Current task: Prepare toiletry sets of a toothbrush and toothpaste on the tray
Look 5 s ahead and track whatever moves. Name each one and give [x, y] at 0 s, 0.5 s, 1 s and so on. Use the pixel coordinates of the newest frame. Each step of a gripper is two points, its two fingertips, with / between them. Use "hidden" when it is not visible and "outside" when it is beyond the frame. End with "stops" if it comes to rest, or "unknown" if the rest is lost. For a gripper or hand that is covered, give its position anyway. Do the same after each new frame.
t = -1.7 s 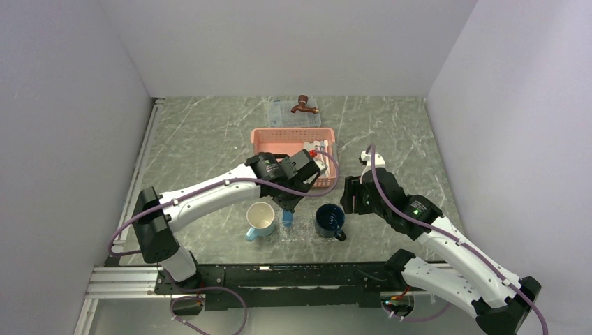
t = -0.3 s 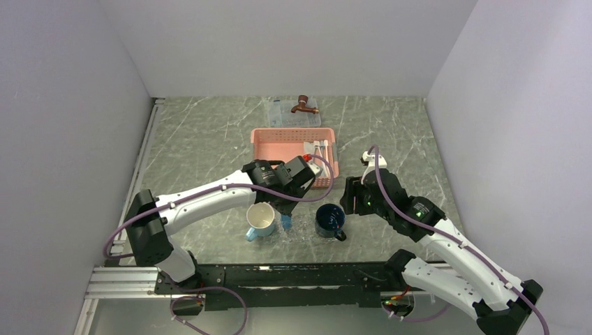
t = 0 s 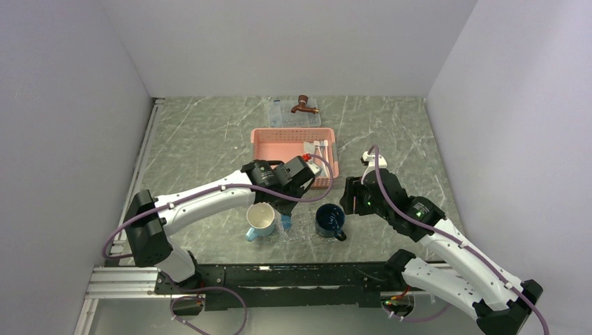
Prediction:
white toothpaste tube with red cap: [308, 158] [308, 158] [308, 158] [308, 158] [308, 158] [308, 158] [308, 158] [308, 158] [306, 153] [303, 143] [303, 134]
robot's left gripper: [285, 209]/[288, 211] [282, 204]/[290, 211] [273, 189]/[291, 201] [254, 183]/[280, 199] [235, 187]/[262, 202] [219, 195]/[246, 209] [217, 196]/[243, 211] [217, 195]/[244, 210] [216, 195]/[243, 209] [216, 195]/[243, 209] [228, 185]/[254, 201]
robot's right gripper: [341, 201]/[358, 199] [341, 201]/[358, 199] [337, 201]/[353, 197] [327, 195]/[340, 191] [308, 170]/[321, 166] [297, 156]/[310, 154] [300, 163]/[313, 163] [303, 168]/[316, 168] [304, 166]/[311, 166] [301, 151]/[307, 151] [298, 141]/[304, 141]

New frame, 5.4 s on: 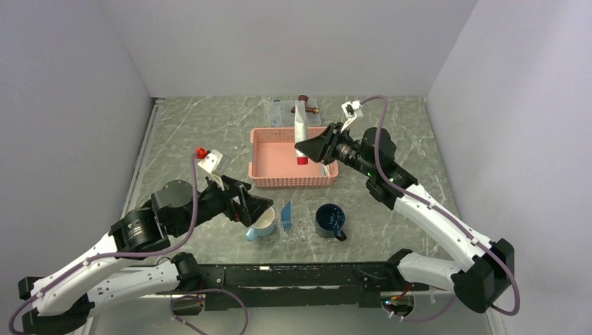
white toothpaste tube with red cap: [301, 132] [295, 151] [293, 164] [294, 164] [292, 165] [290, 166] [281, 172] [272, 179] [269, 194] [264, 197] [261, 195]
robot's left gripper: [251, 186]/[272, 200] [277, 188]/[292, 200] [294, 189]/[300, 198] [298, 193]/[300, 199] [295, 196]/[296, 201] [293, 198]/[294, 201] [282, 202]/[284, 206] [260, 207]/[265, 212] [248, 219]/[253, 225] [240, 219]/[245, 225] [235, 215]/[240, 222]
robot's right gripper: [295, 144]/[299, 144] [290, 164]/[292, 162] [289, 179]/[289, 176] [288, 176]/[288, 173] [286, 176]/[286, 174] [285, 178]/[286, 174] [290, 179]/[297, 171] [288, 168]/[304, 159] [292, 159]/[305, 155] [280, 185]/[291, 185] [272, 182]/[281, 184]

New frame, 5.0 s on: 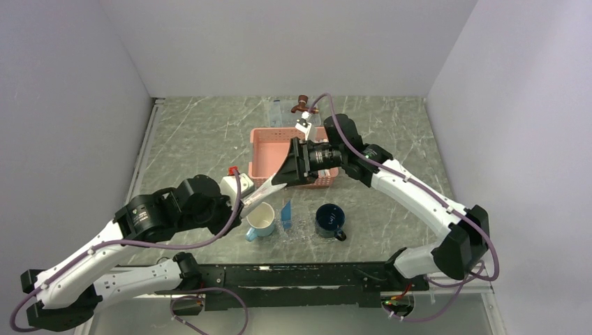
white toothpaste tube with red cap: [261, 195] [261, 195] [260, 194] [260, 193] [282, 185] [307, 180] [309, 188] [307, 197] [305, 201] [302, 204] [301, 209]
robot's left gripper: [235, 215]/[240, 222] [233, 214]/[239, 221] [232, 213]/[238, 220] [230, 207]/[243, 224] [230, 202]/[248, 227] [221, 197]/[245, 215] [202, 197]/[230, 207] [194, 203]/[221, 209] stops
robot's right gripper: [272, 182]/[281, 184] [263, 182]/[270, 185] [262, 185]/[263, 185] [265, 185]/[265, 185] [283, 176]/[283, 176] [315, 171]/[315, 170] [315, 192]/[315, 192] [307, 192]/[307, 192] [302, 194]/[302, 194] [302, 199]/[302, 199] [302, 202]/[302, 202]

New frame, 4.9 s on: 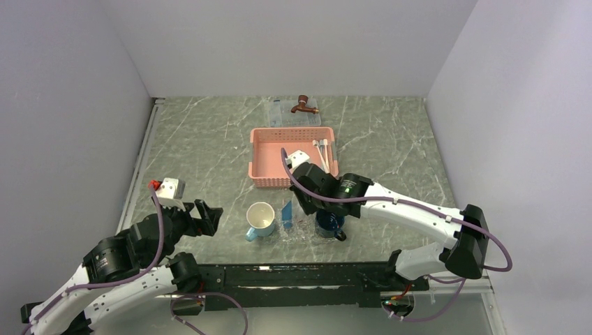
robot's right gripper: [302, 202]/[302, 202] [300, 205]/[300, 204] [301, 203]/[301, 203] [302, 206]/[303, 206] [302, 208]/[302, 208] [300, 209]/[305, 205] [295, 198]/[303, 194] [302, 167]/[311, 164] [309, 163]/[318, 160] [312, 162]/[321, 159] [317, 163]/[325, 160]

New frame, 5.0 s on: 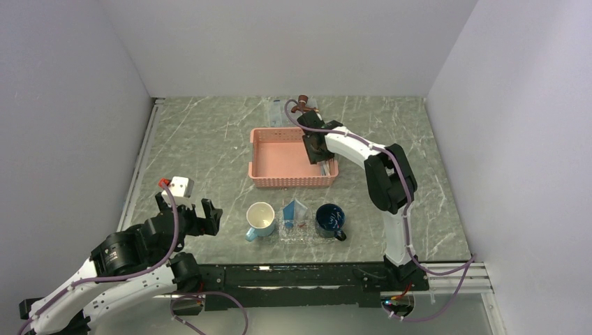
white toothbrush: [321, 155] [321, 155] [319, 157] [317, 157] [316, 157] [316, 157] [316, 157] [316, 157] [316, 157] [315, 155] [312, 137]
robot's right gripper: [316, 163]/[325, 160] [319, 163]/[323, 161] [319, 164]/[321, 163] [318, 163]/[318, 163] [316, 158]/[316, 158] [314, 159]/[318, 158] [314, 161]/[319, 160] [313, 165]/[318, 164] [312, 166]/[315, 166] [313, 165]/[314, 165] [312, 147]/[312, 147]

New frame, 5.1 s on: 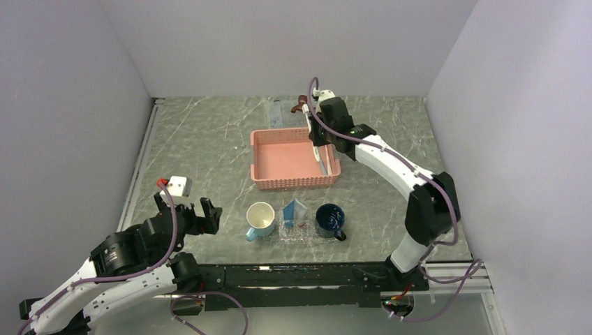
white toothbrush: [311, 131] [300, 117] [275, 137] [263, 149] [256, 158] [254, 164] [258, 174] [262, 192] [265, 220] [268, 236] [270, 237]
robot's left gripper: [191, 204]/[220, 208] [210, 191]/[237, 198] [237, 182]/[259, 196] [254, 184]/[266, 203] [264, 191]/[268, 208] [267, 202]/[267, 205] [267, 204]/[268, 208] [259, 227]/[260, 231] [252, 259]/[252, 262] [250, 268]/[250, 272] [251, 268]/[251, 272]
robot's right gripper: [311, 137]/[312, 137] [298, 123]/[299, 123] [273, 144]/[274, 144] [260, 158]/[260, 157] [254, 171]/[253, 171] [252, 177]/[252, 177] [262, 185]/[262, 176] [280, 187]/[284, 170] [288, 202]/[286, 184] [289, 219]/[282, 203] [288, 232]/[284, 220]

